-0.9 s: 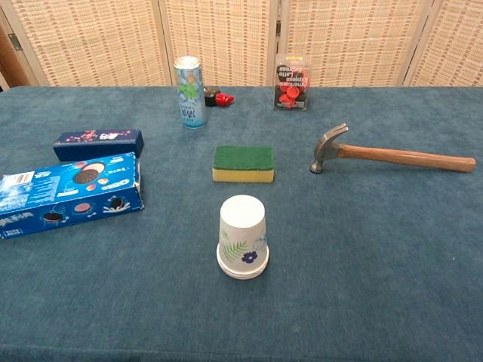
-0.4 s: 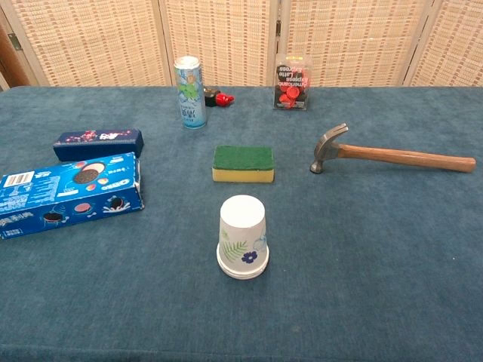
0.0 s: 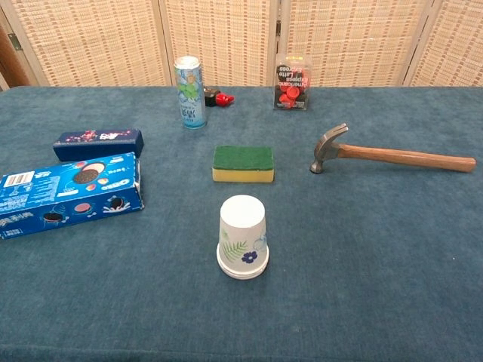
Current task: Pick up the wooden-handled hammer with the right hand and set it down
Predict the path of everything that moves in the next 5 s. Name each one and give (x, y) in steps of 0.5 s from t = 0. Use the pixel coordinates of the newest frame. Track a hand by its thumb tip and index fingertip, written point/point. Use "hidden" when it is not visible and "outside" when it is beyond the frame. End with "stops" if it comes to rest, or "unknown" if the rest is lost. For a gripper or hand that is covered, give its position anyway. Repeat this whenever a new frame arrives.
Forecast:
wooden-handled claw hammer: (383, 154) (383, 154) (383, 154) (383, 154) (383, 154) (383, 154) (383, 154) (383, 154) (383, 153) (392, 137) (402, 112)
right robot hand: outside outside (451, 119)/(430, 96) (389, 139)/(373, 124) (370, 156)/(355, 142) (365, 160)/(354, 144) (362, 162)/(354, 146) (361, 158)/(354, 146) (361, 156)/(353, 146) (362, 146)/(354, 138) (373, 118)/(361, 112)

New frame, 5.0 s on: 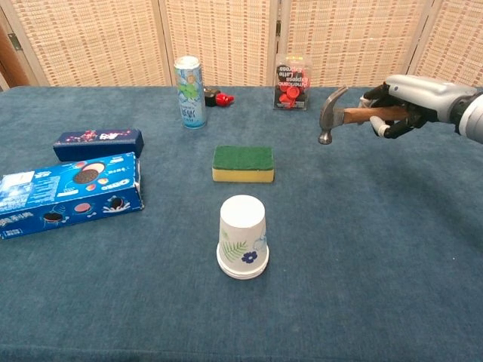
wooden-handled claw hammer: (402, 112) (394, 105) (368, 102) (337, 115) (330, 114) (330, 118) (352, 108) (376, 103) (348, 118) (365, 112) (380, 122)
right robot hand: (373, 118)/(361, 112) (364, 112)/(352, 108) (338, 109)/(327, 104) (305, 123)/(295, 120) (297, 123)/(287, 119) (296, 127)/(286, 124) (318, 116)/(308, 113) (342, 109)/(332, 106) (314, 125)/(304, 121) (332, 118)/(321, 114) (349, 129)/(339, 122)

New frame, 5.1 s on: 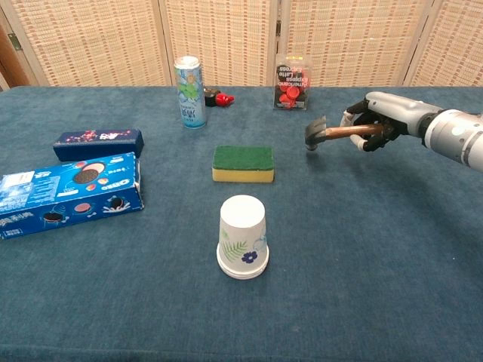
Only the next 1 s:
wooden-handled claw hammer: (383, 129) (375, 160) (375, 160)
right robot hand: (352, 137)/(343, 128) (398, 127)/(384, 72) outside

